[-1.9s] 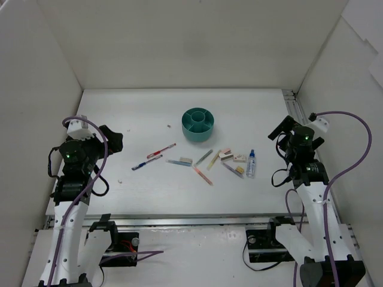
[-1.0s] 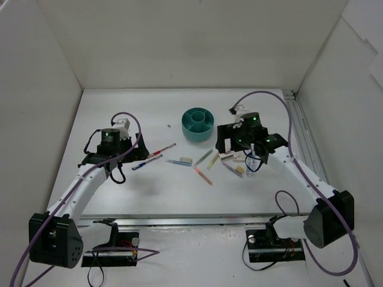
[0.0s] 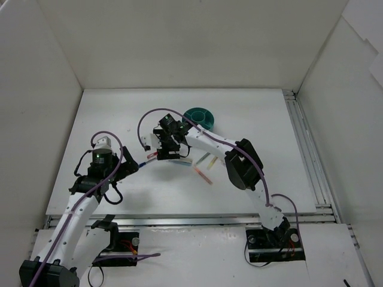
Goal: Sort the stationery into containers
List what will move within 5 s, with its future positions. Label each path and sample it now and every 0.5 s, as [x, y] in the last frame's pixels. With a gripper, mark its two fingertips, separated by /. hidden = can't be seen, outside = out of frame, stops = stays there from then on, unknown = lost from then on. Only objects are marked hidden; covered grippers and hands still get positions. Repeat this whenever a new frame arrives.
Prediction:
red pen: [162, 151] [162, 151] [162, 151] [162, 150] [162, 149] [157, 140] [175, 100] [179, 100] [182, 110] [185, 115] [187, 119]
robot's right gripper: [169, 156]/[166, 142] [167, 151]/[165, 142] [168, 158]/[166, 149] [164, 153]/[163, 148] [165, 150]/[165, 149] [160, 141]/[160, 141] [174, 104]/[174, 104] [180, 104]/[181, 104] [183, 114]/[183, 114] [186, 121]/[186, 120] [185, 122]/[190, 120]

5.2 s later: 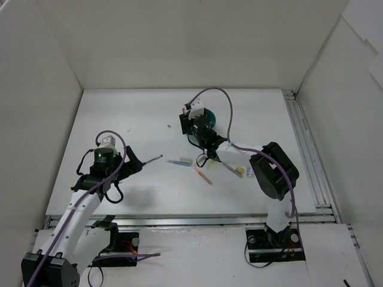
blue pen: [147, 162] [147, 162] [147, 162] [147, 162] [146, 153] [143, 137] [166, 111] [189, 105] [191, 114] [190, 117] [190, 117]
robot's left gripper: [124, 172]/[141, 164] [127, 182]/[139, 165] [134, 167]/[140, 148] [147, 167]/[151, 155] [146, 160]/[147, 158] [141, 147]/[141, 147] [170, 103]/[170, 103] [189, 99]/[189, 99] [189, 115]/[197, 117] [166, 116]/[186, 119] [139, 158]/[159, 157]
robot's right gripper: [183, 120]/[193, 117] [180, 113]/[199, 104] [204, 118]/[226, 115] [223, 120]/[246, 122] [234, 116]/[257, 121] [243, 114]/[266, 120] [243, 117]/[266, 123] [246, 119]/[269, 124] [243, 122]/[267, 125] [208, 148]/[226, 137] [192, 182]/[204, 168]

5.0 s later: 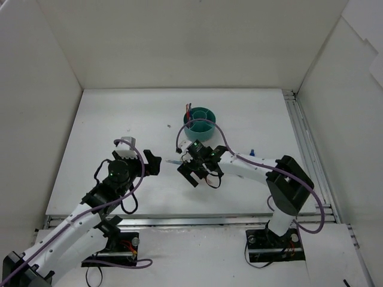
orange highlighter: [203, 176] [202, 166] [200, 144] [198, 122] [196, 125] [197, 130] stops
green highlighter: hidden hidden [203, 158] [203, 158] [203, 158] [203, 158] hidden hidden hidden hidden [194, 147]
robot's left gripper: [139, 157]/[159, 157] [133, 163]/[153, 161] [133, 164]/[153, 162] [136, 163]/[156, 161] [136, 162]/[156, 160] [161, 153]/[180, 159] [189, 155]/[201, 168] [197, 160]/[204, 168] [200, 162]/[202, 164] [196, 159]/[197, 159] [190, 154]/[190, 155]
robot's right gripper: [192, 182]/[205, 168] [193, 179]/[194, 178] [192, 146]/[193, 145] [194, 115]/[194, 115] [191, 120]/[192, 118] [194, 122]/[202, 106] [233, 108]/[253, 102] [244, 115]/[266, 113] [245, 117]/[267, 115] [228, 141]/[242, 122] [212, 162]/[209, 136]

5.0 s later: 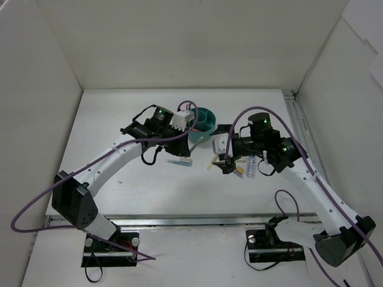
green highlighter: [194, 147] hidden hidden hidden hidden [197, 124] [196, 128] stops
robot's left gripper: [189, 154]/[190, 155] [193, 160]/[193, 160] [190, 158]/[190, 158] [155, 144]/[172, 145] [127, 147]/[148, 146] [131, 150]/[151, 147] [135, 158]/[154, 151] [155, 163]/[170, 149] [171, 170]/[180, 156] [171, 170]/[175, 163] [169, 163]/[170, 163]
robot's right gripper: [211, 162]/[209, 137] [193, 165]/[186, 149] [189, 159]/[188, 158] [191, 118]/[191, 116] [187, 115]/[188, 114] [188, 118]/[189, 117] [188, 125]/[191, 115] [222, 80]/[244, 76] [263, 95]/[286, 104] [265, 97]/[288, 105] [266, 98]/[290, 105]

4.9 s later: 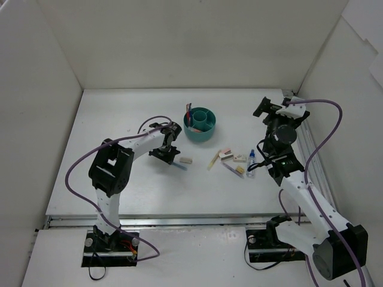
light blue highlighter: [175, 164] [182, 138] [205, 113] [211, 118] [211, 124] [210, 127] stops
robot's left gripper: [171, 163]/[171, 163] [177, 135]/[177, 135] [204, 107]/[205, 107] [218, 110]/[219, 110] [215, 116]/[216, 116] [211, 117]/[213, 119] [204, 120]/[214, 130] [211, 147]/[224, 164] [209, 159]/[217, 168] [208, 160]/[213, 165] [204, 160]/[204, 160]
robot's right gripper: [265, 98]/[289, 105] [270, 98]/[295, 106] [273, 100]/[298, 108] [276, 102]/[302, 110] [277, 102]/[302, 110] [277, 102]/[302, 110] [279, 103]/[304, 112] [275, 109]/[300, 116] [272, 112]/[297, 118] stops

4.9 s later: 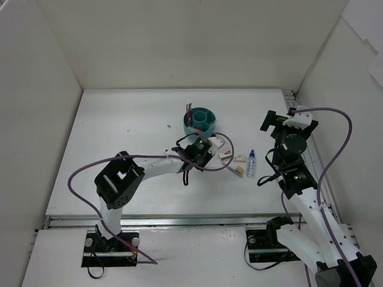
yellow highlighter: hidden hidden hidden [206, 153] [206, 135] [203, 129] [201, 130] hidden hidden hidden hidden
robot's left gripper: [204, 162]/[204, 162] [200, 151]/[210, 161] [194, 155]/[200, 160] [200, 159]/[201, 160] [197, 144]/[198, 144] [192, 140]/[192, 140] [183, 132]/[183, 133] [187, 128]/[188, 129] [187, 130]/[187, 130] [187, 131]/[187, 131] [189, 122]/[191, 129]
robot's right gripper: [271, 112]/[297, 118] [271, 112]/[296, 118] [271, 112]/[296, 118] [271, 112]/[296, 118] [271, 110]/[297, 115] [271, 109]/[297, 114] [270, 109]/[296, 112] [268, 108]/[294, 112] [267, 108]/[293, 111] [265, 108]/[290, 110] [264, 108]/[289, 110]

